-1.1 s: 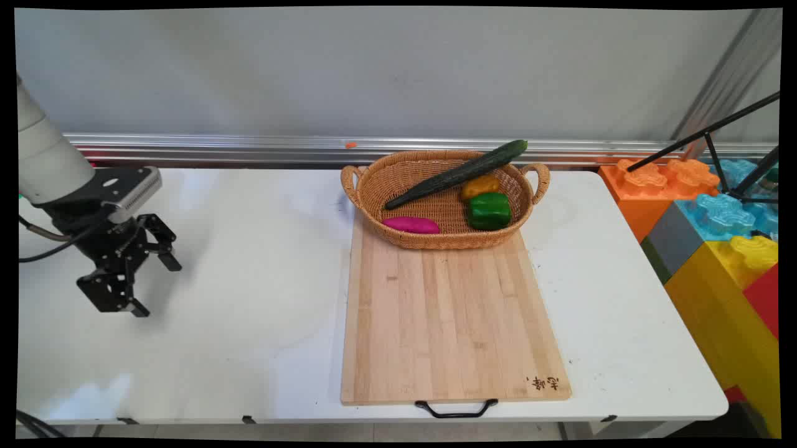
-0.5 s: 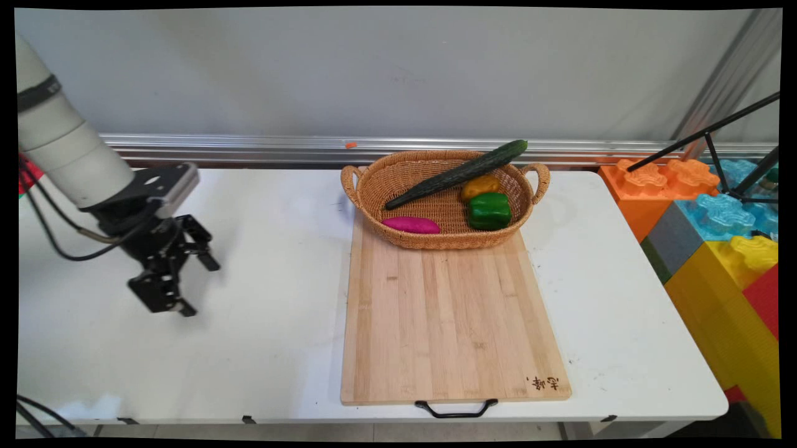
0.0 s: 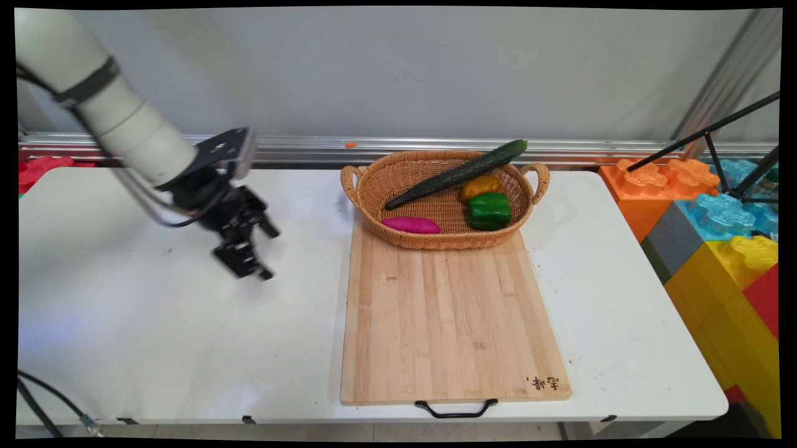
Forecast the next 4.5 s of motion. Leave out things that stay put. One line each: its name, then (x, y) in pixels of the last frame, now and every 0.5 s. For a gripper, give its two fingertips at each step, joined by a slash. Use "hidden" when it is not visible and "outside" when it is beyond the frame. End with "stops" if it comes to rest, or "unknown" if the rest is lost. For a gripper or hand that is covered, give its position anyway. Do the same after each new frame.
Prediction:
long green cucumber: (458, 174) (458, 174) (458, 174) (458, 174) (459, 174) (459, 174) (464, 166) (491, 144) (522, 156) (509, 235)
black robot gripper: (270, 276)/(276, 235) (353, 233)/(348, 196) (407, 204)/(397, 169) (433, 198)/(423, 167) (440, 198)/(431, 173) (442, 193)/(434, 176) (446, 186)/(439, 171) (467, 169)/(460, 154) (491, 185)/(484, 167) (478, 253)/(475, 234)

